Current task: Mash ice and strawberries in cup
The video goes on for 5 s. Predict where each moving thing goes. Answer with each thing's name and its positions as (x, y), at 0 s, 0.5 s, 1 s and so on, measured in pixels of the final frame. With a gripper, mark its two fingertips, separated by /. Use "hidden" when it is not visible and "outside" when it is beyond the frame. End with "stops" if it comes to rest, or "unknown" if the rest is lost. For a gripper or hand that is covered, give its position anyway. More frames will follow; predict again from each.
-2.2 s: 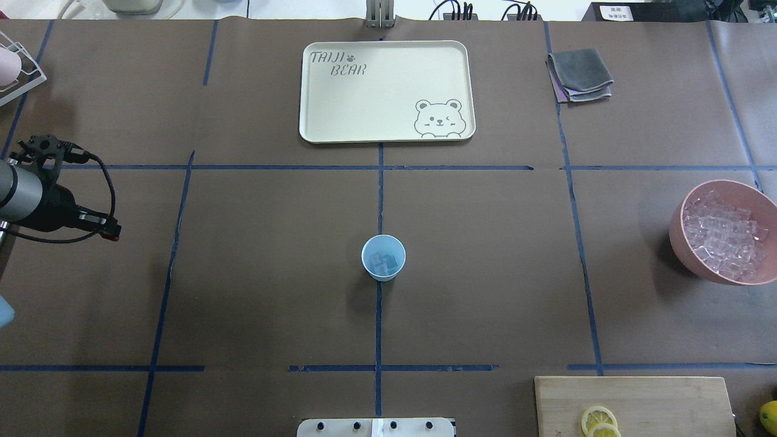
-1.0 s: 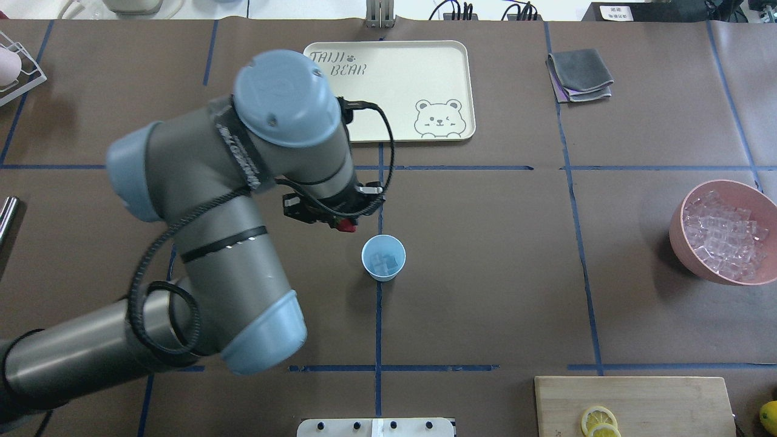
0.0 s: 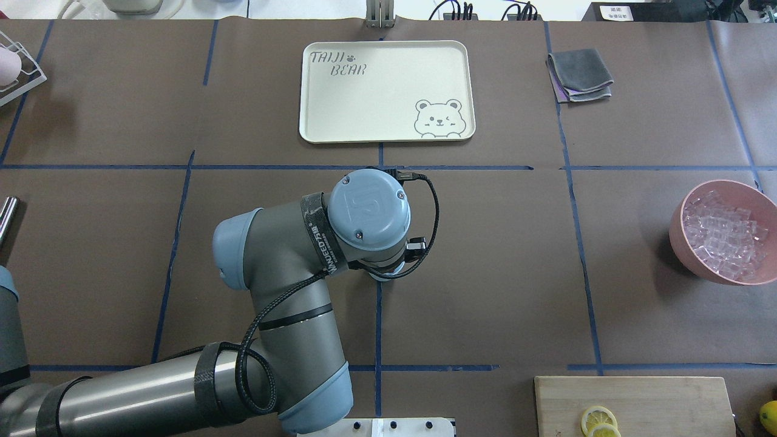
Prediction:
robot's left gripper: (376, 265)/(394, 263) (372, 239)/(389, 237) (369, 250)/(393, 247) (349, 255)/(400, 253) (248, 212)/(299, 223) (91, 153)/(141, 170) outside outside outside outside/(15, 205) outside/(24, 217)

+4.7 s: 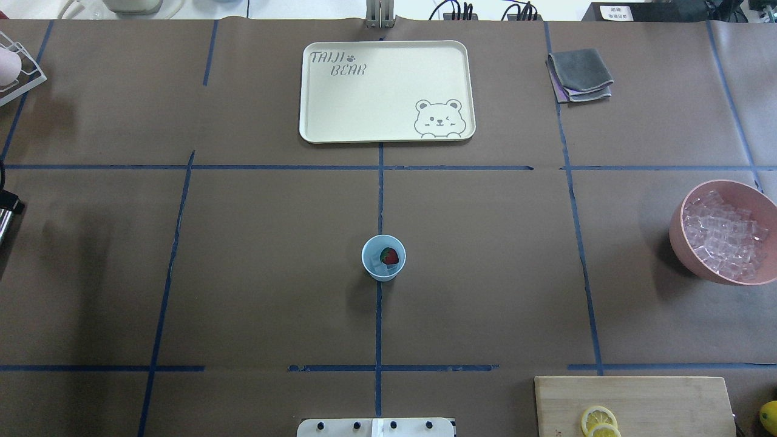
steel muddler with black tip: (0, 240) (0, 240) (2, 238) (47, 188) (92, 139) (158, 113) (243, 107) (325, 104) (362, 170) (381, 214) (388, 241)
robot's left gripper: outside/(20, 210) outside/(27, 222) (2, 219)/(22, 223) (27, 196)/(38, 200) (96, 115)/(105, 123) (183, 70)/(189, 81) (282, 57)/(286, 73) (334, 64)/(338, 83) (372, 139)/(376, 159) (389, 194)/(394, 214) (398, 222)/(403, 241)

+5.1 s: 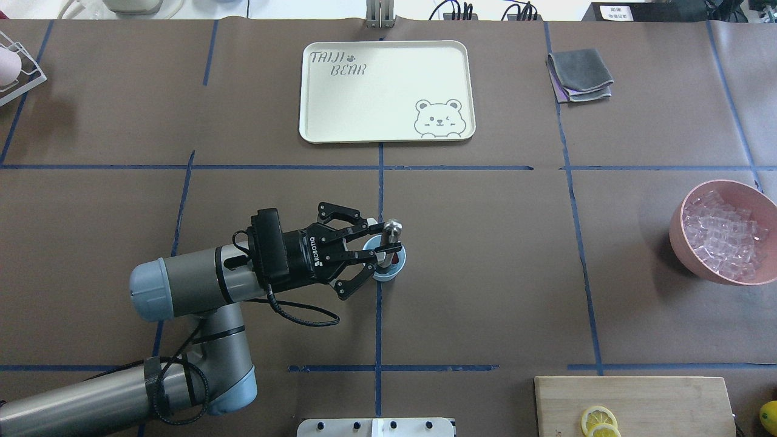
steel muddler with black tip: (390, 244) (394, 245) (395, 244) (401, 224) (409, 204) (395, 195) (341, 197) (231, 188) (121, 191) (53, 208) (29, 227)
robot's left gripper: (398, 226)/(403, 244) (405, 227)/(411, 244) (406, 227)/(412, 244) (411, 203)/(417, 221) (423, 171)/(432, 188) (408, 157)/(421, 171) (348, 162)/(362, 171) (240, 150)/(255, 157) (128, 152)/(145, 155) (44, 176)/(61, 178) (20, 204)/(35, 205)

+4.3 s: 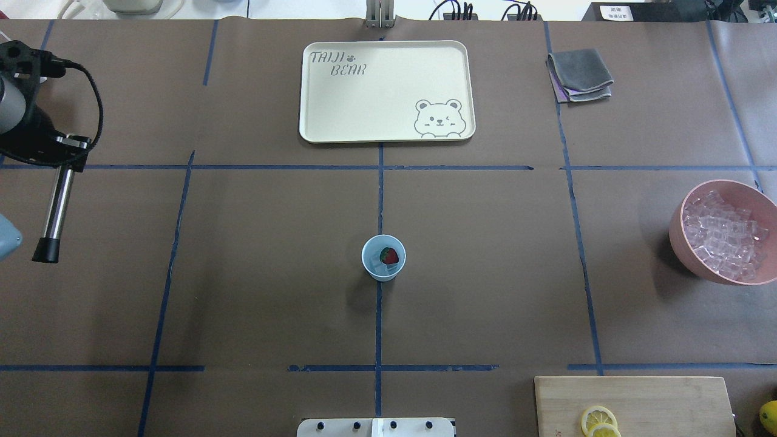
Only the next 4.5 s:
steel muddler with black tip: (62, 200) (38, 220) (14, 239) (2, 250) stops
robot's left gripper: (67, 164)/(85, 166) (27, 194)/(43, 196) (11, 219)/(26, 221) (6, 231)/(20, 232) outside/(27, 218) outside outside outside outside outside

